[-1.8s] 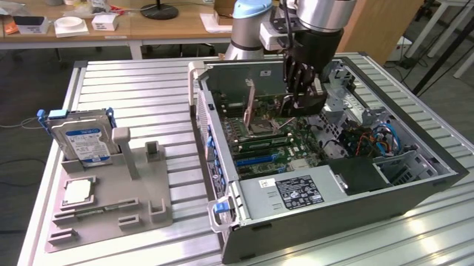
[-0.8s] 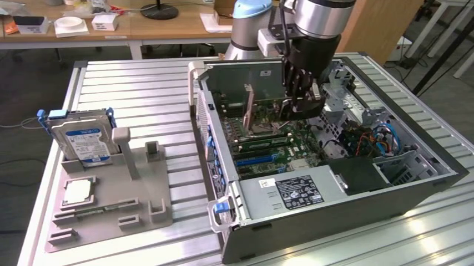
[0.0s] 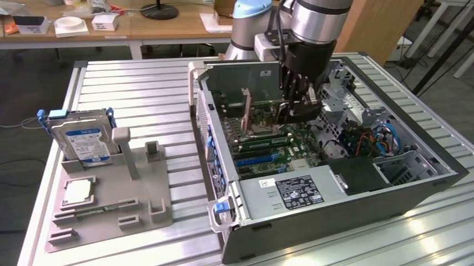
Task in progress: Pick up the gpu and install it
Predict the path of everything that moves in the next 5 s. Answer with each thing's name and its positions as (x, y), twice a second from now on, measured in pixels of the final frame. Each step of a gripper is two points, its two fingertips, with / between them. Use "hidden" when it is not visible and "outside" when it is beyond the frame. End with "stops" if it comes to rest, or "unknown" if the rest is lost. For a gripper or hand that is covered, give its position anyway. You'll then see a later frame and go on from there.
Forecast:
graphics card with metal bracket: (281, 113) (279, 115) (277, 117) (276, 119) (274, 121) (273, 123) (272, 125) (271, 127) (271, 129) (270, 131) (269, 133)
gripper: (284, 113)/(287, 120) (282, 115)/(285, 121) (280, 117)/(283, 123) (278, 119)/(281, 125) (276, 121)/(279, 127) (276, 122)/(279, 129) (276, 125)/(278, 131) (275, 126)/(278, 133) (275, 129)/(278, 135) (274, 131)/(277, 137) (273, 133)/(276, 139)

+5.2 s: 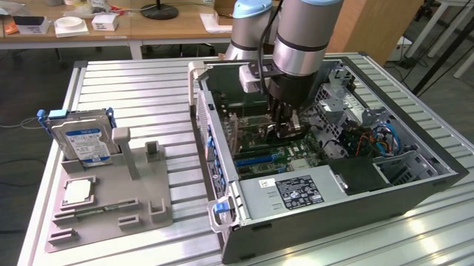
graphics card with metal bracket: (268, 134) (267, 136) (266, 138) (265, 139) (264, 141) (263, 143) (262, 144) (262, 145) stops
gripper: (273, 133)/(276, 140) (272, 135)/(274, 142) (270, 137)/(273, 144) (269, 139)/(272, 145) (267, 140)/(270, 147) (266, 142)/(268, 148) (265, 143)/(268, 149) stops

